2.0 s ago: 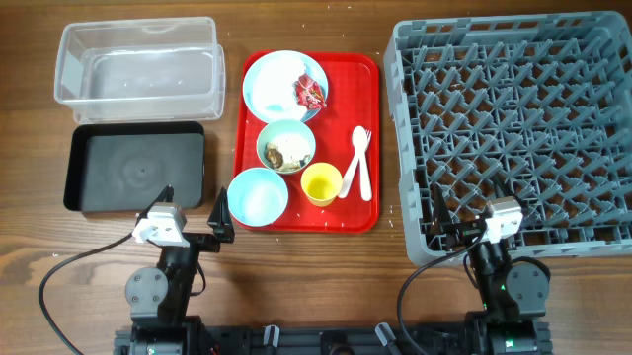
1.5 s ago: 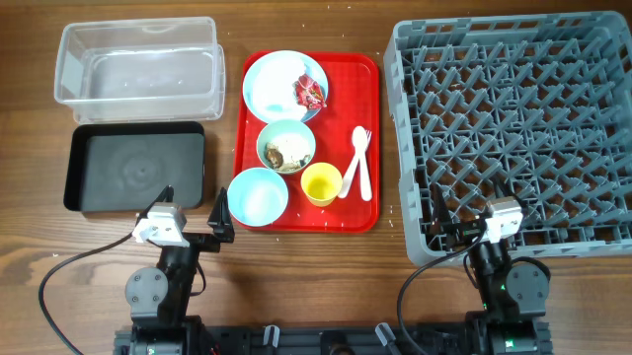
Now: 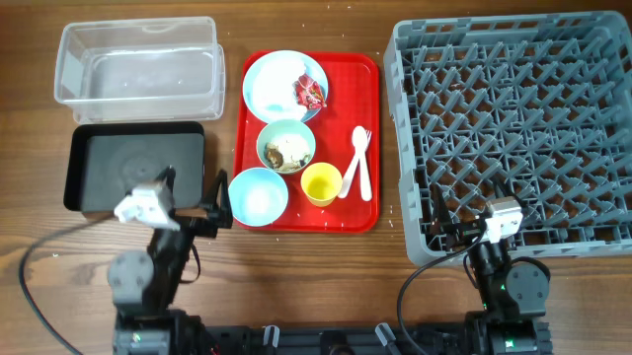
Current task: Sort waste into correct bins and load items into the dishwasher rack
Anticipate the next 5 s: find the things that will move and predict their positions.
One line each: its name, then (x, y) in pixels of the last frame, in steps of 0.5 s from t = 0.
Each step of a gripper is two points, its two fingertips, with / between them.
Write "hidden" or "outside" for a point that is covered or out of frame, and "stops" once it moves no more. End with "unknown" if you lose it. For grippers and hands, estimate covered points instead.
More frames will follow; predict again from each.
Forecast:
light blue plate: (285, 89) (285, 89) (285, 89) (293, 88) (303, 89) stops
large crumpled white napkin: (275, 92) (275, 92) (275, 92) (282, 87) (276, 81) (206, 88) (138, 141) (149, 133) (172, 83) (130, 56) (131, 71)
red wrapper: (309, 93) (309, 93) (309, 93) (322, 92) (330, 89) (307, 107) stops
robot's left gripper: (173, 167)/(222, 171) (218, 63)/(269, 70) (265, 86)/(306, 99) (275, 96)/(295, 103) (279, 92)/(279, 92) (206, 87)/(206, 87) (125, 141)/(125, 141) (135, 115)/(135, 115) (143, 70)/(170, 53) (219, 25)/(267, 30) (256, 63)/(289, 69)

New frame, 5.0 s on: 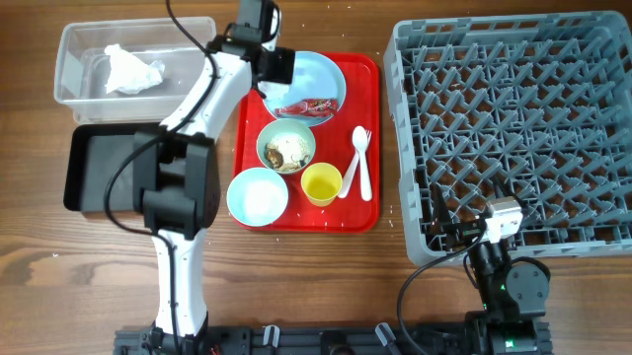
small crumpled white napkin: (271, 73) hidden hidden (229, 25) (170, 65) stops
red wrapper: (307, 107) (313, 108) (309, 105) (309, 105) (309, 105) (309, 105) (311, 104) (316, 98) (274, 81) (194, 56) (197, 72)
robot's left gripper: (256, 63)/(289, 69) (270, 76)/(290, 80) (272, 76)/(272, 76) (214, 31)/(214, 31) (155, 49)/(199, 34) (285, 79)/(321, 103) (296, 93)/(324, 115) (315, 100)/(315, 100) (274, 54)/(274, 54) (171, 44)/(197, 39) (204, 45)/(238, 42)

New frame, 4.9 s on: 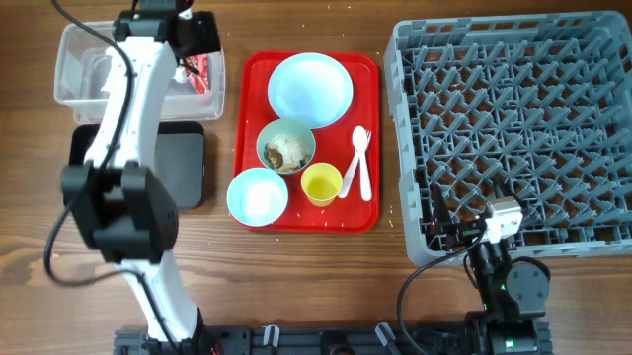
green bowl: (285, 146) (285, 146) (285, 146) (281, 144) (257, 133) (178, 149) (128, 149) (123, 134) (122, 124) (118, 121) (161, 126)
rice and food scraps: (286, 152) (286, 152) (286, 152) (281, 150) (257, 141) (174, 159) (124, 168) (123, 174) (130, 175) stops
robot's left gripper: (181, 41)/(216, 36) (297, 119)/(326, 124) (312, 145)/(327, 146) (315, 147)/(316, 147) (281, 125)/(281, 125) (163, 141)/(164, 140) (133, 131)/(133, 131) (116, 121)/(116, 121) (111, 113)/(111, 113) (106, 109)/(106, 109) (153, 101)/(153, 101)

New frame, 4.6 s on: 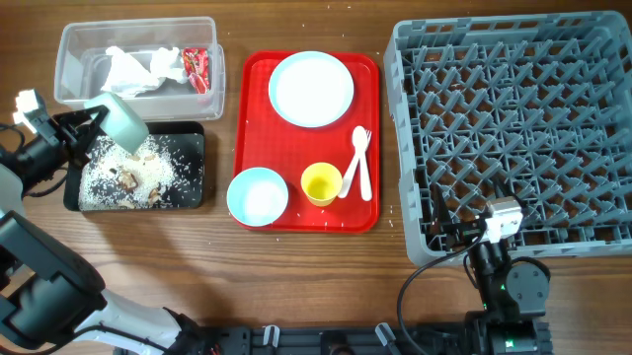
green bowl: (117, 121) (172, 128) (226, 134) (270, 139) (270, 139) (270, 139) hidden hidden hidden hidden hidden
robot's left gripper: (107, 109)/(107, 109) (181, 98)/(181, 98) (298, 130)/(298, 130) (289, 141)/(302, 144) (283, 127)/(312, 132) (289, 132)/(323, 138) (290, 135)/(332, 142) (290, 156)/(319, 161) (293, 169)/(313, 171) (306, 175)/(320, 177) (311, 178)/(312, 178)
robot's right gripper: (437, 186)/(491, 175) (437, 186)/(491, 175) (437, 186)/(491, 175) (437, 186)/(491, 175) (437, 186)/(491, 175) (444, 183)/(501, 174) (422, 194)/(476, 173) (420, 190)/(474, 164) (412, 181)/(460, 155) stops

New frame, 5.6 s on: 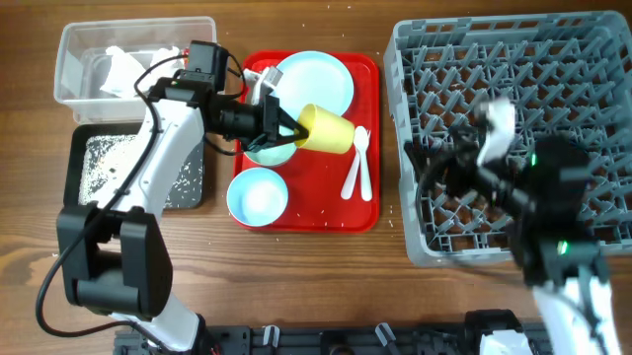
yellow cup: (325, 129) (322, 114) (321, 111) (343, 101) (379, 100) (420, 167) (446, 210) stops
robot's left gripper: (308, 133)/(308, 133) (305, 118)/(305, 118) (305, 116)/(305, 116) (314, 121)/(313, 120) (302, 128)/(312, 120) (275, 129)/(294, 123) (268, 133)/(290, 127) (267, 136)/(291, 128) (267, 134)/(290, 127) (242, 125)/(270, 120) (170, 123)/(215, 108)
robot's right gripper: (404, 139)/(445, 123) (380, 114)/(397, 94) (337, 137)/(340, 104) (331, 124)/(332, 109) (389, 100)/(397, 99) (419, 182)/(445, 188) (441, 204)/(470, 211) (426, 207)/(471, 217) (407, 139)/(449, 145) (341, 109)/(379, 108) (293, 124)/(318, 123)

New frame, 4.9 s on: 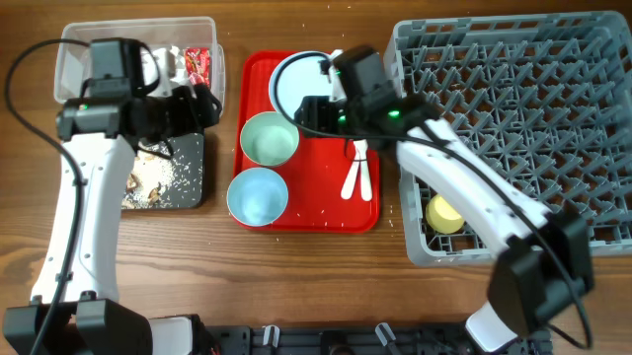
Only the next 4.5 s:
green bowl: (270, 139) (270, 139) (266, 142) (361, 44) (396, 49) (430, 53) (444, 60) (431, 71) (425, 76) (425, 76)
robot's right gripper: (296, 118)/(323, 117) (296, 134)/(309, 135) (293, 145)/(294, 145) (397, 54)/(397, 54) (465, 12)/(466, 12) (470, 36)/(470, 36) (449, 45)/(452, 42) (412, 56)/(430, 36) (369, 47)/(408, 23) (281, 129)/(312, 127)

